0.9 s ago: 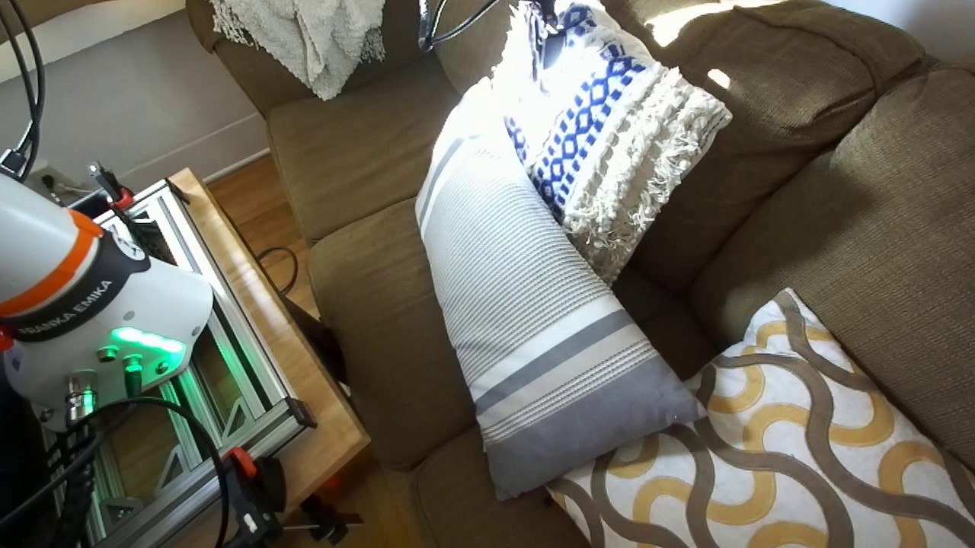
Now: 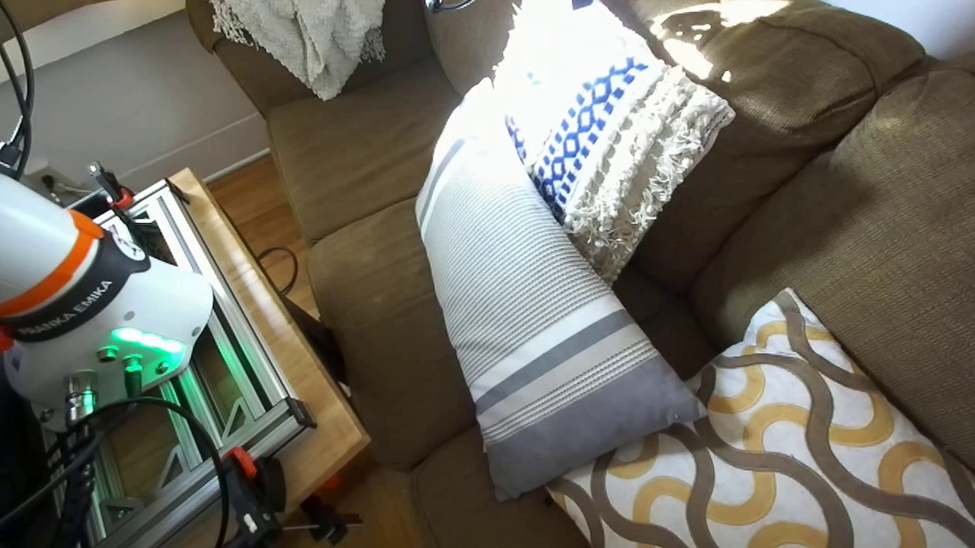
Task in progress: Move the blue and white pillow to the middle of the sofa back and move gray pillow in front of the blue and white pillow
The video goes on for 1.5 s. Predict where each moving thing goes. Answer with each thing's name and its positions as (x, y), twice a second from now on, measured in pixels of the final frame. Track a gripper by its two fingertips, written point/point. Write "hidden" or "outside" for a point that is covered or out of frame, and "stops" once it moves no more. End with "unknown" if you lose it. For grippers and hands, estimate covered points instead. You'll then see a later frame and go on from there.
gripper: (581, 30)/outside outside outside outside

